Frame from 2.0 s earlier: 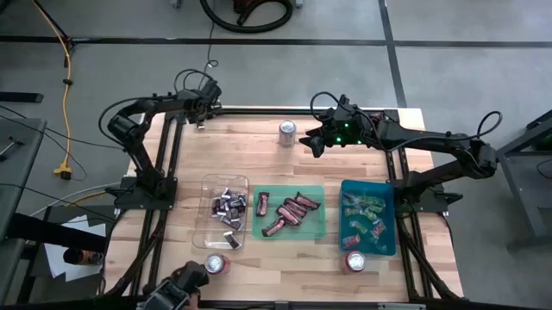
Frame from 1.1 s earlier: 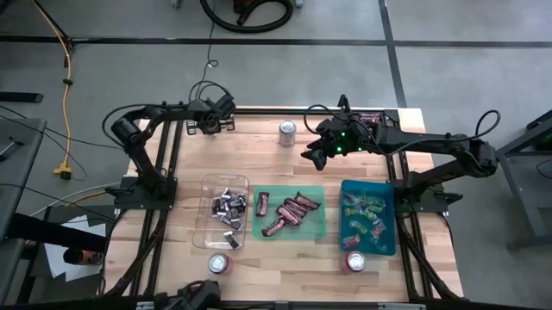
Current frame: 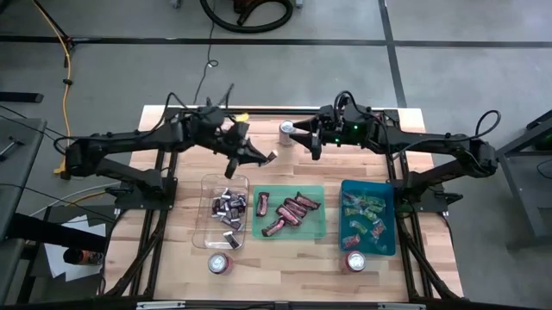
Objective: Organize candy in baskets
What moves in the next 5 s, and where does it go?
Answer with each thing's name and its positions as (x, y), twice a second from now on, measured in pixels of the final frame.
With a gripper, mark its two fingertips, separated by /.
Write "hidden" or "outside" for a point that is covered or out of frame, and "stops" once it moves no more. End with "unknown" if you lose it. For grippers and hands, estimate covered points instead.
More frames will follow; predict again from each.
small brown and silver wrapped chocolate: (269, 158) (272, 154) (235, 168) (221, 207) (215, 220) (212, 227) stops
robot's left gripper: (265, 160)/(265, 160) (268, 155)/(268, 155) (233, 169)/(233, 169) (215, 215)/(215, 215) (215, 226)/(215, 226) (215, 229)/(215, 230) (213, 216)/(213, 224) (236, 123)/(240, 131) (229, 116)/(234, 123) (225, 115)/(230, 122) (225, 115)/(230, 122)
robot's right gripper: (290, 135)/(293, 126) (289, 133)/(293, 124) (290, 135)/(293, 124) (291, 134)/(295, 124) (294, 129)/(298, 118) (294, 129)/(298, 119) (293, 126)/(298, 115) (301, 122)/(307, 114) (352, 140)/(364, 140) (371, 134)/(383, 136) (370, 139)/(380, 141)

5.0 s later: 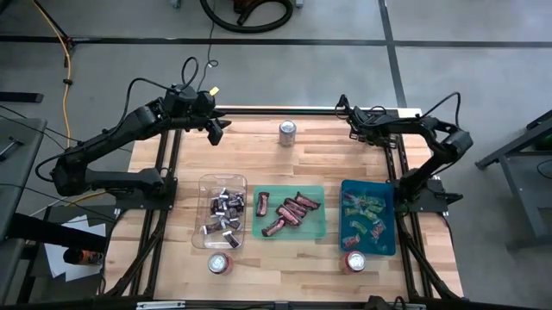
brown wrapped candy bar: hidden hidden hidden (340, 152) (341, 151) (340, 147) (332, 146) (306, 162) (303, 196) (308, 215) (308, 217)
robot's right gripper: (370, 139)/(380, 141) (373, 141)/(374, 141) (355, 153)/(356, 153) (351, 149)/(360, 148) (336, 143)/(347, 145) (339, 143)/(346, 145) (326, 130)/(327, 130) (295, 131)/(295, 131) (298, 201)/(298, 201) (300, 220)/(300, 220) (302, 226)/(302, 226)

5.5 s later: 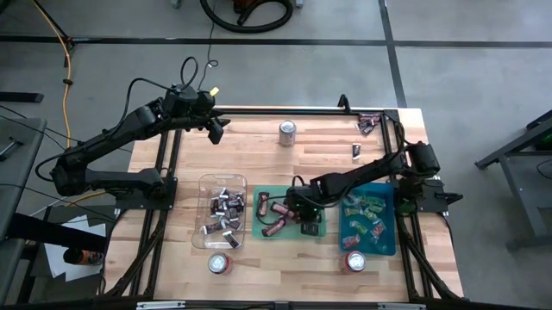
small brown and silver wrapped chocolate: (356, 152) (356, 152) hidden hidden (356, 152) (341, 142) (302, 119) (288, 118) (280, 123) (272, 127) (261, 126)
robot's left gripper: (223, 114)/(229, 121) (223, 114)/(229, 120) (223, 113)/(229, 120) (219, 109)/(226, 115) (222, 112)/(228, 117) (248, 116)/(253, 122) (258, 109)/(260, 117) (271, 126)/(272, 134) (271, 124)/(272, 132) (271, 118)/(273, 127) (272, 123)/(272, 127)
robot's right gripper: (303, 219)/(303, 218) (307, 223)/(306, 209) (333, 161)/(341, 150) (353, 154)/(366, 153) (349, 156)/(362, 155) (352, 153)/(353, 153) (305, 114)/(305, 114) (273, 128)/(273, 128) (270, 134)/(270, 134) stops

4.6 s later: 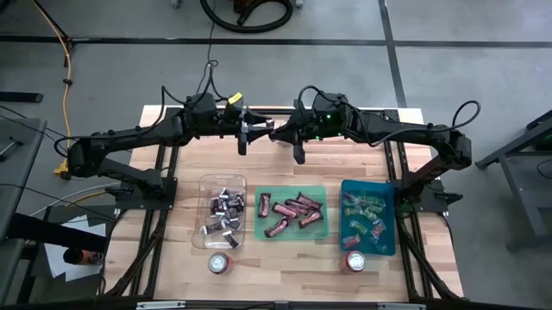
small brown and silver wrapped chocolate: (271, 128) (258, 125) (243, 135) (222, 182) hidden hidden hidden hidden hidden hidden (227, 200)
robot's left gripper: (271, 119)/(272, 127) (272, 124)/(272, 125) (241, 119)/(241, 119) (222, 189)/(222, 189) (225, 216)/(225, 216) (231, 213)/(231, 213) (229, 203)/(229, 203) (226, 220)/(226, 220) (226, 213)/(226, 214) (223, 207)/(223, 217) (230, 135)/(235, 147)
robot's right gripper: (270, 137)/(270, 136) (271, 137)/(271, 136) (293, 119)/(300, 105) (303, 123)/(312, 110) (303, 121)/(312, 108) (304, 122)/(313, 109) (303, 123)/(312, 110) (303, 123)/(312, 110) (303, 123)/(312, 111) (303, 123)/(312, 110) (314, 136)/(322, 123)

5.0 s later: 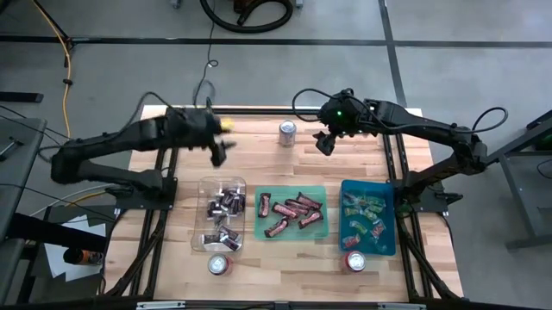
robot's left gripper: (230, 135)/(235, 147) (228, 137)/(234, 143) (227, 140)/(232, 148) (226, 141)/(231, 149) (225, 141)/(231, 149) (225, 141)/(231, 149) (228, 137)/(234, 144) (230, 134)/(236, 141) (229, 134)/(235, 140) (228, 131)/(235, 138) (234, 124)/(240, 130)
robot's right gripper: (314, 136)/(322, 123) (342, 138)/(355, 132) (368, 128)/(380, 132) (367, 127)/(375, 131) (367, 135)/(368, 135) (341, 150)/(341, 150) (332, 134)/(332, 134) (332, 140)/(338, 141) (330, 149)/(343, 152) (338, 150)/(341, 151) (317, 120)/(318, 120)

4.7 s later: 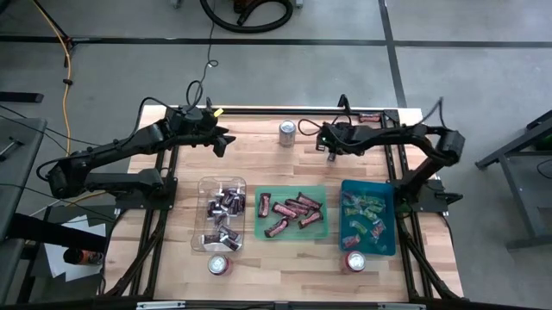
small brown and silver wrapped chocolate: (332, 154) hidden hidden (271, 130) (265, 130) (257, 131) (242, 139) (218, 171) hidden hidden hidden
robot's left gripper: (228, 132)/(235, 138) (243, 115)/(248, 123) (266, 125)/(269, 137) (268, 125)/(270, 136) (269, 128)/(270, 139) (269, 133)/(270, 135) (245, 138)/(245, 138) (219, 190)/(219, 190) (224, 221)/(224, 222) (225, 220)/(227, 224) (225, 171)/(229, 176)
robot's right gripper: (335, 147)/(336, 147) (307, 105)/(307, 105) (274, 112)/(275, 111) (268, 117)/(269, 116) (259, 127)/(259, 126) (259, 127)/(260, 123) (287, 110)/(296, 97) (304, 104)/(315, 93) (308, 105)/(318, 94) (311, 110)/(321, 99) (333, 117)/(346, 113)

